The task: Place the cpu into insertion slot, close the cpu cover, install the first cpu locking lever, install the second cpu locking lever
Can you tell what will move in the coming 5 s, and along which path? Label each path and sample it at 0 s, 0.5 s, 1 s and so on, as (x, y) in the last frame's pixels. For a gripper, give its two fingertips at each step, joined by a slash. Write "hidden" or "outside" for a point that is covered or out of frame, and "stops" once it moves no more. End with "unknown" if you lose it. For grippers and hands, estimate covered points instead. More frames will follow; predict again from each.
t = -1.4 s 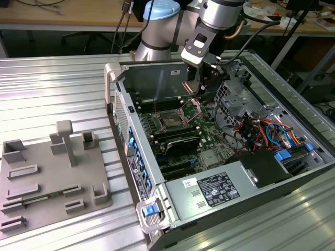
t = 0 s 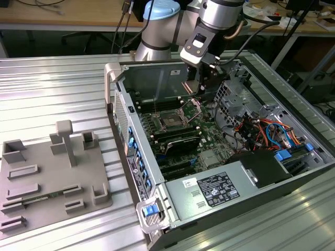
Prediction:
square CPU chip: (192, 87) (191, 88) (190, 89) (190, 90) (189, 91) (189, 92) (188, 93) stops
gripper: (199, 93)/(191, 81) (199, 94)/(190, 82) (198, 95)/(190, 83) (198, 96)/(190, 85) (199, 98)/(190, 86) (198, 100)/(190, 88) (197, 100)/(189, 88) (195, 100)/(187, 88) stops

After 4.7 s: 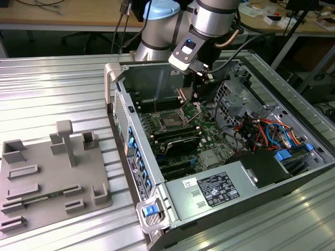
square CPU chip: (186, 94) (186, 94) (185, 94) (184, 96) (183, 97) (183, 97) (183, 97) stops

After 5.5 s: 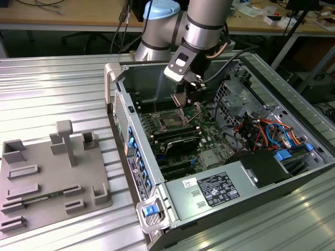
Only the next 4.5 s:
square CPU chip: (180, 99) (178, 102) (177, 105) (175, 107) (174, 108) (174, 108) (174, 109) (173, 110) (172, 111) (172, 112)
gripper: (187, 105)/(180, 94) (185, 109)/(178, 97) (183, 112)/(177, 100) (182, 113)/(175, 102) (181, 114)/(175, 103) (181, 115)/(174, 103) (181, 115)/(174, 103) (181, 115)/(174, 104) (179, 117)/(173, 106) (178, 118)/(172, 107)

